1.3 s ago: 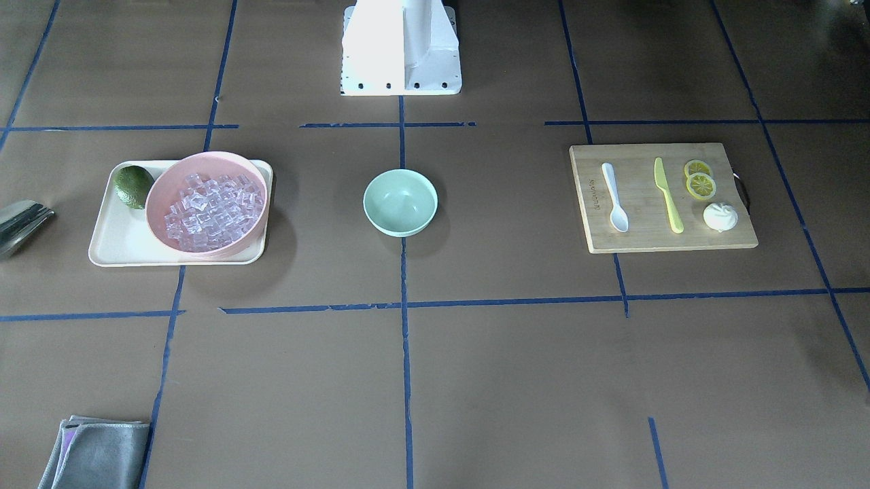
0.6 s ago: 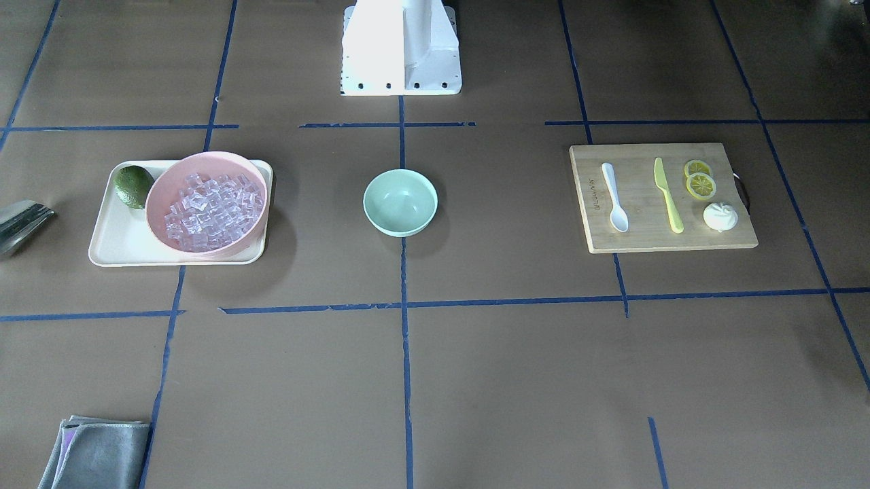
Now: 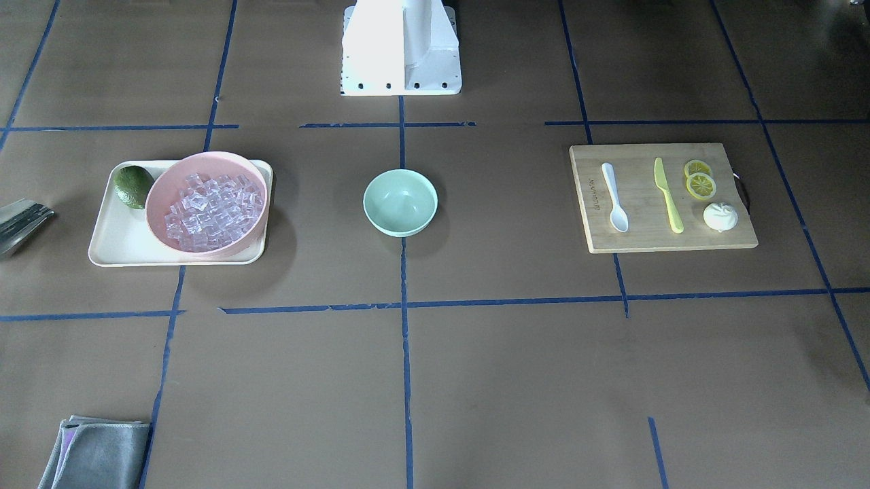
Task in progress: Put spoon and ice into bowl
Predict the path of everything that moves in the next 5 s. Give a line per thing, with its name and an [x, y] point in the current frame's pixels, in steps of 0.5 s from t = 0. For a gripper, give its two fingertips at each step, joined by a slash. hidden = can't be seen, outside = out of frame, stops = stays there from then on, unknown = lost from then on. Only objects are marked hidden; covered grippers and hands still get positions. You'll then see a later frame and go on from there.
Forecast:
white plastic spoon: [614, 200] [614, 200] [614, 200] [614, 200] [614, 200] [614, 200] [614, 200] [614, 200] [613, 200] [612, 200] [548, 204]
robot's left gripper: outside outside outside [869, 176]/[815, 167] [760, 188]/[713, 186] [675, 191]/[631, 193] [642, 191]/[599, 191] [630, 197]/[597, 198] [620, 198]/[609, 198] [611, 196]/[602, 196] [547, 202]/[537, 201]
robot's right gripper: outside [33, 195]/outside [73, 195]/[11, 202] [10, 177]/outside outside stops

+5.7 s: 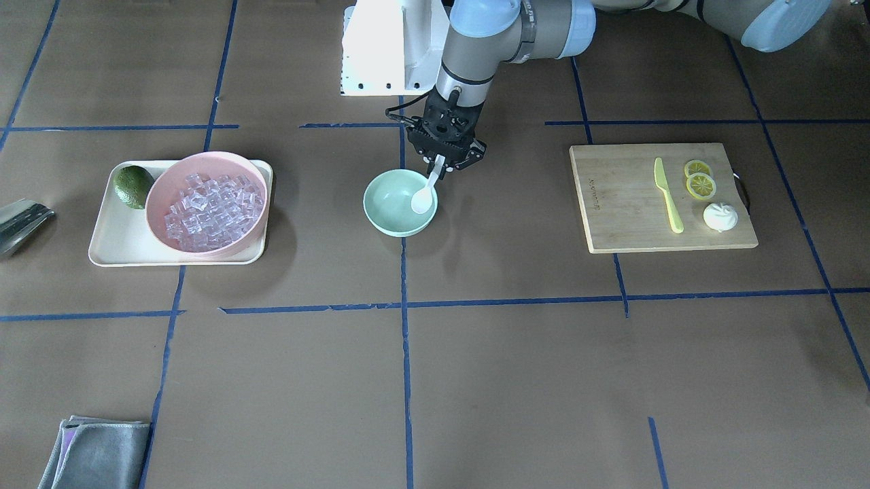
white plastic spoon: [428, 185] [420, 189] [412, 193] stops
robot's left gripper: [438, 187]/[428, 183] [426, 196]/[418, 192] [425, 194]/[413, 188] [442, 193]/[400, 172] [539, 196]/[488, 177] [732, 191]/[673, 177] outside/[855, 156] outside stops
robot's right gripper: outside outside outside outside outside outside outside outside [41, 190]/outside [157, 199]/[101, 202] [212, 195]/[158, 191]

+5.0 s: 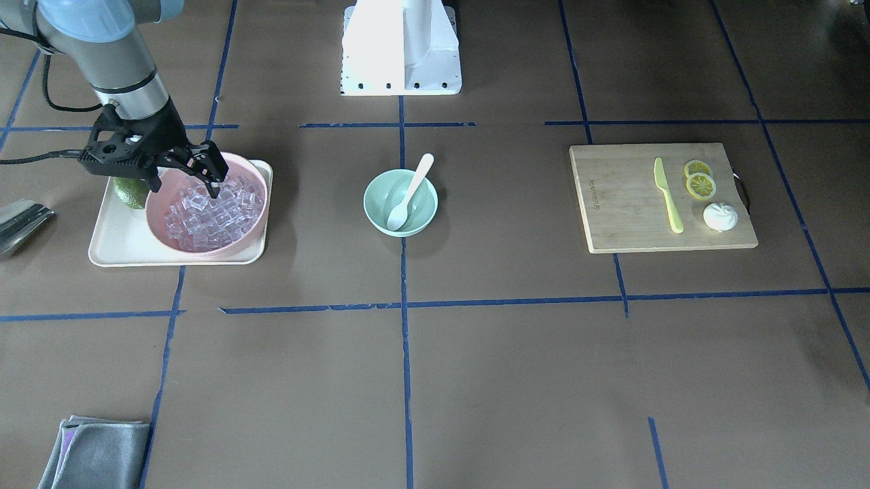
clear ice cube: [196, 201] [196, 201] [196, 201] [200, 200] [220, 195] [241, 189] [267, 186] [337, 193] [395, 202] [393, 218] [393, 221]
robot's right gripper: [215, 194]/[160, 190] [231, 194]/[180, 187] [222, 206]/[178, 198] [212, 208]/[185, 203] [208, 205]/[194, 203] [239, 197]/[225, 195] [326, 180]/[312, 177] [388, 189]/[375, 185] [406, 205]/[394, 200] [410, 210]/[390, 204] [419, 204]/[373, 191]

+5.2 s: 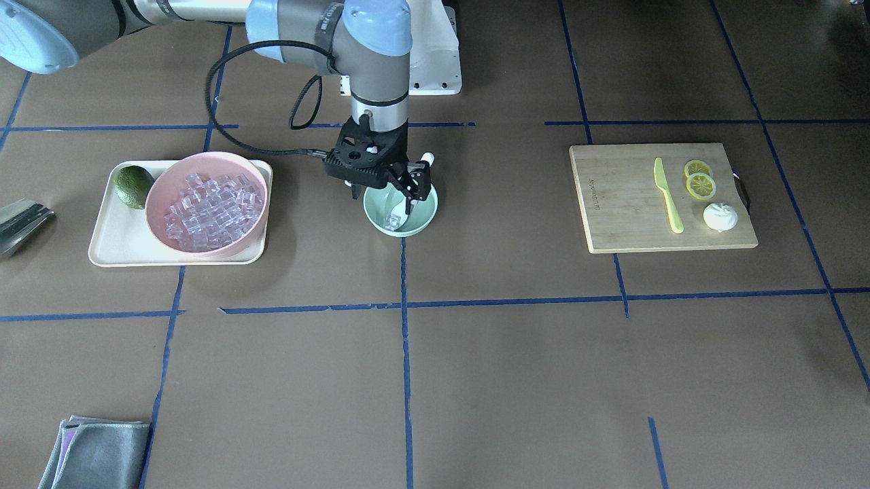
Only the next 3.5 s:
robot's right gripper: [404, 210]/[354, 197] [253, 270]/[191, 263] [16, 265]/outside outside outside outside stops

